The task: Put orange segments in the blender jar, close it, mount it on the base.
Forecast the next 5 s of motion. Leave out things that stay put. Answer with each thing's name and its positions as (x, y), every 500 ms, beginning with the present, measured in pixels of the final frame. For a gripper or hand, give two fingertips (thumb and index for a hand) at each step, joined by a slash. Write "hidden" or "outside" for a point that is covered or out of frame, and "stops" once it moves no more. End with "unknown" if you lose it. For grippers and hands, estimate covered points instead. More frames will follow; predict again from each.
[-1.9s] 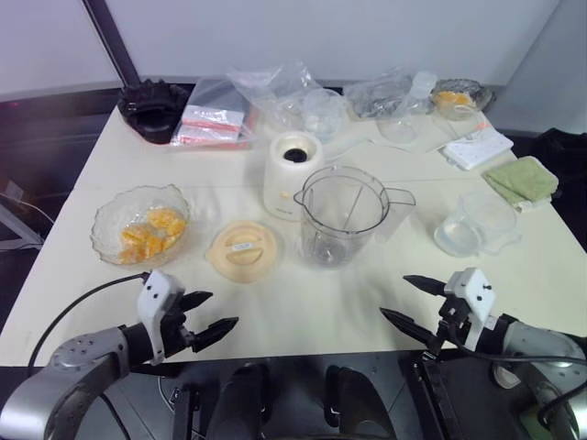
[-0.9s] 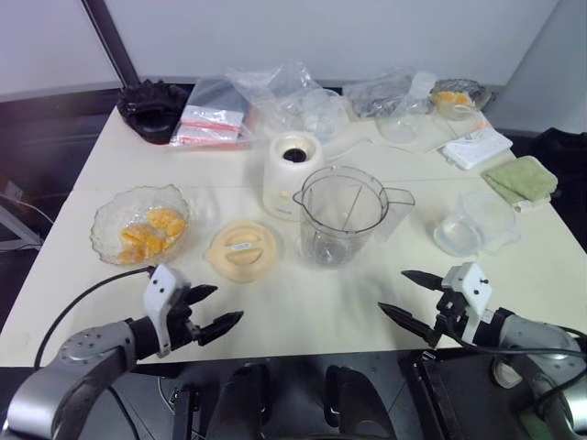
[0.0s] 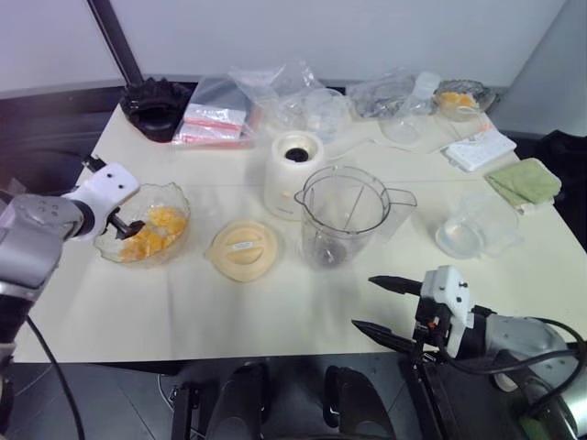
left gripper: (122, 212)/(145, 224) (121, 226)/(142, 240) (124, 226)/(143, 237) (129, 220)/(153, 229) (135, 220)/(166, 225) (127, 229)/(162, 232) (123, 231)/(161, 231) (121, 235)/(154, 237) (123, 233)/(154, 236) (125, 230)/(153, 234) (131, 223)/(156, 229)
right gripper: (351, 321)/(368, 279) (357, 319)/(376, 279) (355, 312)/(377, 274) (352, 303)/(375, 268) (352, 302)/(376, 268) (350, 304)/(374, 268) (350, 305)/(373, 268) (353, 304)/(377, 268) (354, 304)/(378, 268) (356, 308)/(380, 271) (357, 308)/(381, 272)

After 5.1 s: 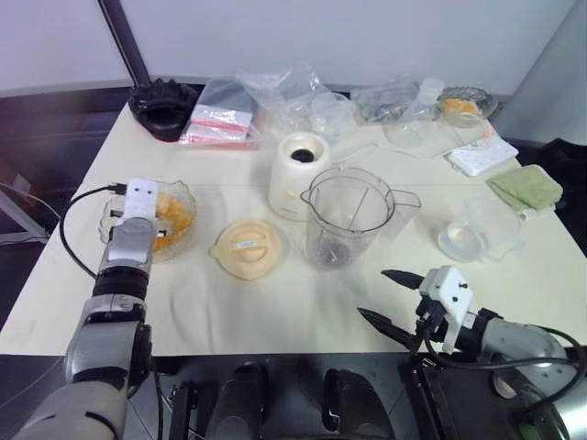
scalloped glass bowl: (147, 221) (148, 220) (155, 217) stops
orange segment: (173, 210) (178, 206) (189, 210) (194, 214) (194, 214) (195, 212) (193, 203) (202, 150) (211, 98) (303, 49) (355, 181)
left gripper: (132, 222)/(157, 227) (142, 218)/(167, 224) (154, 217)/(182, 225) (154, 211)/(182, 219) (174, 186)/(199, 207) (181, 197)/(202, 221) (182, 191)/(202, 213) (193, 141)/(207, 157) (204, 91)/(212, 101) (294, 43)/(299, 50) (348, 169)/(353, 182)
right gripper: (357, 308)/(381, 271) (359, 309)/(382, 272) (363, 310)/(388, 274) (360, 301)/(385, 267) (360, 302)/(387, 266) (361, 300)/(390, 265) (362, 305)/(394, 271) (366, 299)/(398, 268) (369, 294)/(403, 264) (393, 280)/(430, 256) (410, 247)/(457, 223)

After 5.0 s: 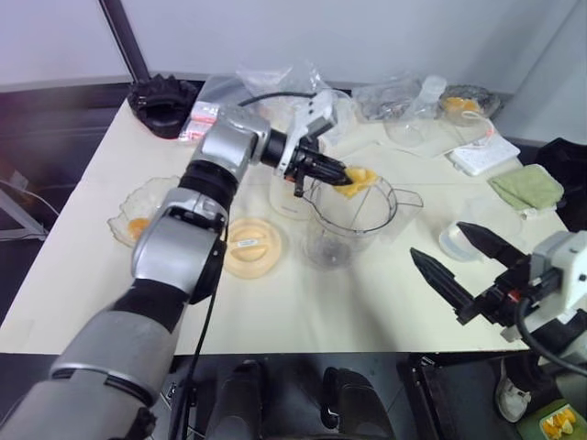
orange segment: (355, 181) (338, 236) (338, 236) (333, 235) (329, 234) stops
translucent measuring cup: (477, 226) (477, 226) (477, 226) (474, 225) (471, 223) (467, 222) (471, 203) (467, 117) (428, 122) (389, 127) (383, 132)
left gripper: (348, 169)/(353, 182) (361, 159)/(367, 193) (311, 160)/(321, 199) (299, 176)/(312, 215) (288, 192)/(304, 231) (284, 194)/(300, 233) (275, 190)/(292, 228) (265, 176)/(283, 211) (266, 179)/(283, 213) stops
right gripper: (410, 247)/(457, 223) (416, 254)/(464, 232) (496, 269)/(553, 271) (496, 253)/(546, 253) (496, 236)/(538, 236) (490, 232)/(521, 229) (504, 205)/(515, 204) (510, 116)/(521, 112) (469, 114)/(476, 107) (427, 112)/(431, 103) (421, 120)/(425, 111)

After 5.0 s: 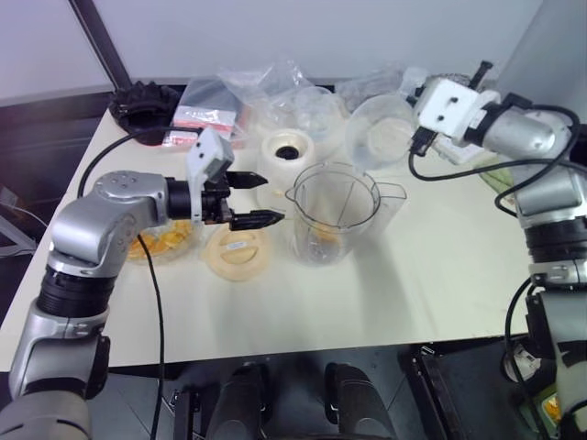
orange segment: (325, 233) (325, 233) (325, 233) (325, 233) (325, 233) (325, 233) (325, 233) (325, 233) (327, 233) (333, 235) (338, 235)
translucent measuring cup: (383, 132) (378, 139) (380, 136) (425, 125) (490, 150) (489, 207) (475, 222) (471, 222) (476, 225) (485, 230) (491, 233)
clear blender jar: (335, 214) (335, 214) (335, 214) (335, 214) (335, 214) (335, 214) (335, 214) (335, 214) (338, 214) (344, 215) (349, 215)
left gripper: (269, 181)/(285, 215) (269, 181)/(285, 215) (269, 181)/(286, 216) (273, 181)/(289, 217) (279, 183)/(293, 219) (280, 188)/(295, 225) (277, 193)/(293, 230) (277, 194)/(293, 230) (264, 197)/(277, 233) (239, 207)/(245, 240) (250, 225)/(249, 254)
right gripper: (421, 120)/(425, 111) (415, 126)/(419, 117) (418, 123)/(421, 114) (462, 120)/(469, 113) (525, 156)/(537, 155) (515, 214)/(527, 215) (495, 231)/(517, 232) (484, 243)/(522, 244) (484, 253)/(529, 252) (481, 262)/(534, 255) (437, 282)/(477, 264)

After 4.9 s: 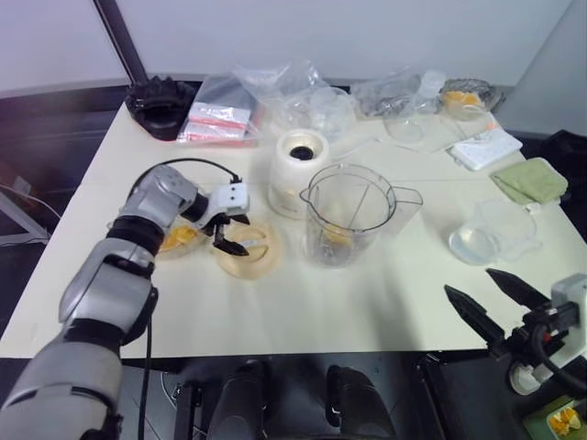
scalloped glass bowl: (160, 217) (160, 217) (160, 217) (160, 217) hidden (160, 217) (160, 217) (155, 222) (155, 222) (162, 224) (169, 227)
peach blender lid: (247, 248) (247, 248) (283, 194) (320, 139) (355, 159) (354, 195) (353, 197) (345, 195) (343, 199) (346, 199) (348, 198)
left gripper: (249, 223)/(249, 254) (252, 235)/(252, 253) (287, 178)/(288, 197) (321, 122)/(323, 141) (356, 142)/(357, 161) (358, 180)/(355, 198) (359, 182)/(355, 201) (349, 181)/(347, 199) (348, 184)/(345, 202) (349, 185)/(349, 200) (351, 186)/(353, 199)
right gripper: (444, 285)/(485, 269) (408, 271)/(444, 244) (402, 260)/(439, 236) (397, 249)/(433, 229) (390, 242)/(427, 223) (387, 243)/(426, 226) (382, 244)/(416, 235) (375, 221)/(409, 208) (381, 216)/(397, 212) (383, 217)/(400, 214) (386, 218)/(403, 216)

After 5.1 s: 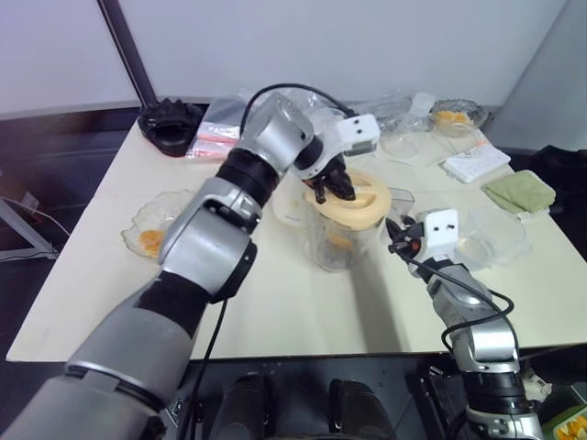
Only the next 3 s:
scalloped glass bowl: (171, 227) (145, 229) (147, 227) (150, 225) stops
orange segment: (339, 241) (327, 238) (317, 197) (306, 145) (294, 108) (292, 118) (290, 128)
translucent measuring cup: (489, 238) (483, 230) (482, 229) stops
peach blender lid: (349, 198) (335, 200) (324, 144) (311, 74) (297, 21) (294, 35) (291, 49)
clear blender jar: (348, 221) (334, 218) (324, 173) (312, 117) (298, 77) (295, 88) (293, 100)
left gripper: (351, 186)/(354, 199) (353, 120)/(360, 144) (307, 112)/(318, 135) (244, 143)/(261, 163) (194, 170)/(216, 187) (199, 169)/(220, 185) (203, 167)/(224, 182)
right gripper: (386, 218)/(404, 216) (376, 213)/(392, 206) (368, 164)/(384, 159) (359, 103)/(376, 98) (347, 60)/(365, 54) (343, 73)/(360, 64) (340, 86)/(354, 74)
human hand: outside (581, 181)/(574, 184) (568, 171)/(558, 171) (561, 160)/(550, 161) (555, 152)/(544, 152) (549, 154)/(538, 153) (543, 156)/(533, 153)

